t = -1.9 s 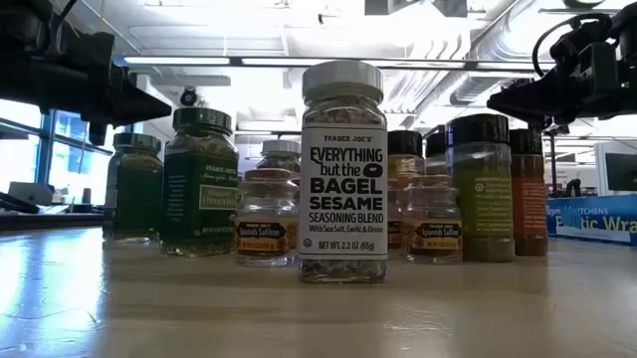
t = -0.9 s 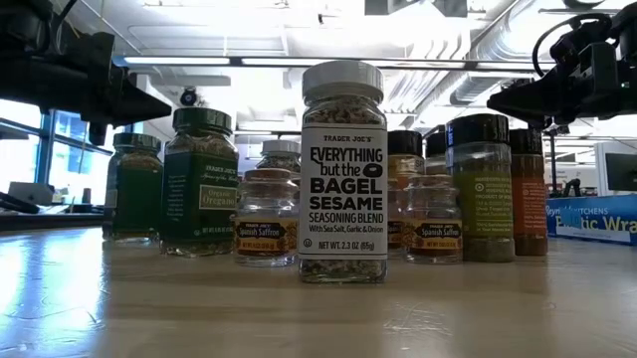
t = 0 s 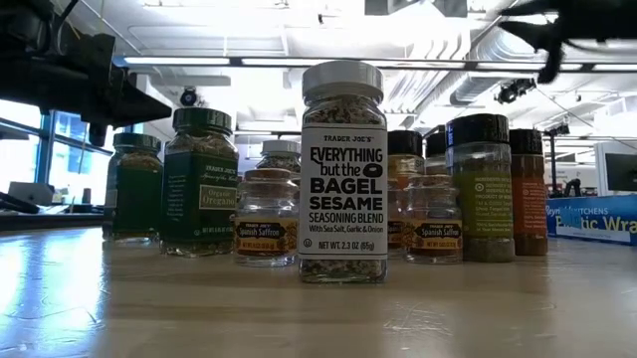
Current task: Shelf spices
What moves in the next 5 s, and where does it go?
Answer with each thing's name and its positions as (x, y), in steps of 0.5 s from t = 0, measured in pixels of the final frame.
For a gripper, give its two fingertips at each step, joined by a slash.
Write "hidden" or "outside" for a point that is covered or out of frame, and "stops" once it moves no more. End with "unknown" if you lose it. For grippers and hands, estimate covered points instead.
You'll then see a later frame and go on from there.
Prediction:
purple-label spice jar with black cap: (444, 191) (444, 191) (444, 191) (444, 186) (444, 182) (397, 87) hidden hidden hidden hidden hidden
robot's right gripper: (491, 15)/(491, 23) outside (462, 95)/(454, 121) (445, 141)/(440, 157) (440, 164)/(438, 172) (385, 66)/(393, 78) (369, 132)/(375, 136) (374, 167)/(379, 169) (377, 166)/(386, 168) (371, 81)/(379, 89) outside/(469, 50)

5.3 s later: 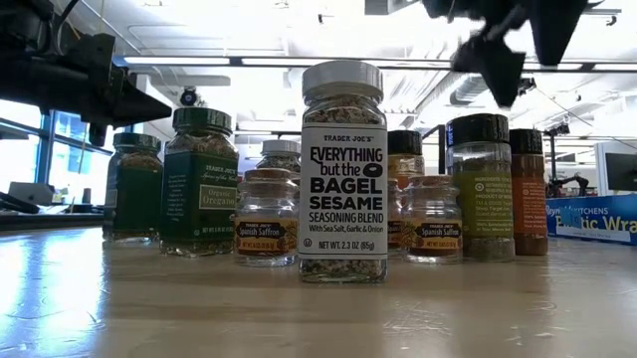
red-label spice jar with black cap: (524, 192) (525, 192) (483, 133) hidden hidden hidden hidden hidden hidden hidden hidden
robot's right gripper: (543, 80)/(504, 114) (524, 150)/(495, 167) (491, 137)/(479, 149) (369, 65)/(379, 76) (379, 153)/(386, 155) (385, 168)/(394, 168) (378, 162)/(389, 163) (378, 159)/(390, 162) (375, 128)/(385, 133) (391, 150)/(391, 151) (391, 160)/(391, 160)

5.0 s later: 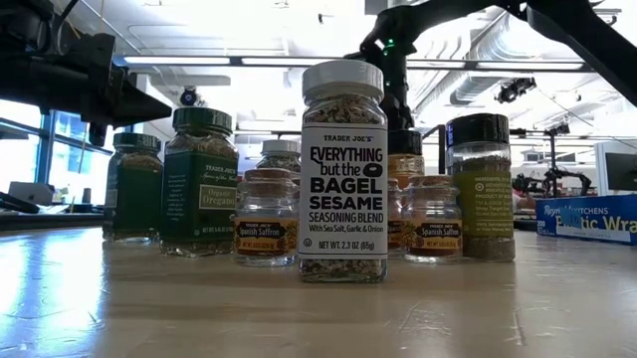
orange-label spice jar with black cap: (404, 191) (404, 191) (404, 191) (404, 191) (407, 175) (410, 149) hidden hidden hidden (386, 167) (404, 187)
robot's right gripper: (391, 160)/(391, 160) (369, 87)/(369, 88) (389, 15)/(386, 25) (372, 89)/(395, 112) (382, 147)/(414, 157) (390, 161)/(411, 167) (358, 27)/(377, 44) (370, 111)/(386, 118) (375, 119)/(382, 124) (393, 141)/(390, 144) (409, 156)/(404, 157)

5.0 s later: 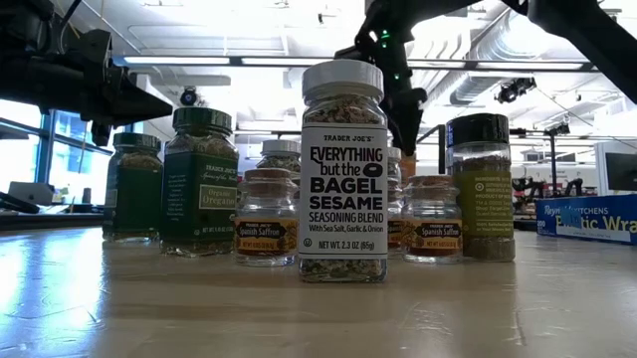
robot's right gripper: (409, 156)/(404, 157) (406, 156)/(403, 156) (382, 122)/(383, 127) (390, 130)/(390, 130) (415, 143)/(415, 143) (407, 149)/(407, 149) (405, 149)/(405, 149) (400, 148)/(400, 148) (406, 131)/(406, 131) (400, 30)/(400, 30) outside/(603, 19)

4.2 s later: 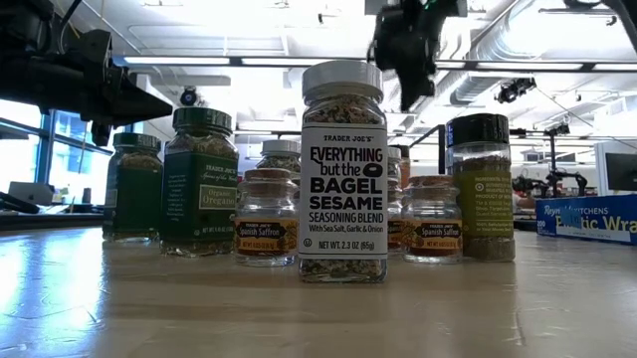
olive-label spice jar with black cap: (481, 188) (481, 188) (481, 188) (481, 188) (481, 188) (485, 169) (465, 159) (427, 163) (406, 178) (401, 188) (401, 190)
robot's right gripper: (400, 109)/(400, 109) (487, 39)/(484, 44) outside/(580, 28) (510, 56)/(479, 104) (493, 118)/(451, 145) (478, 152)/(455, 163) (438, 32)/(431, 54) (399, 121)/(403, 124) (395, 147)/(400, 149) (392, 148)/(399, 149) (389, 148)/(398, 149)

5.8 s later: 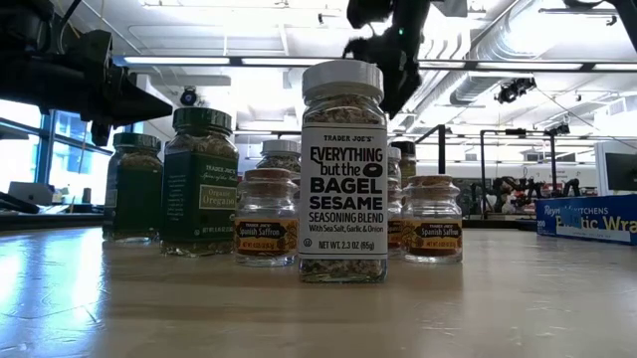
robot's right gripper: (379, 115)/(387, 120) (401, 146)/(400, 148) (405, 137)/(405, 138) (355, 95)/(356, 95) (346, 142)/(346, 142) (373, 154)/(373, 154) (369, 145)/(369, 145) (348, 75)/(348, 75) (372, 58)/(372, 58) (395, 53)/(393, 57) (374, 121)/(371, 140)

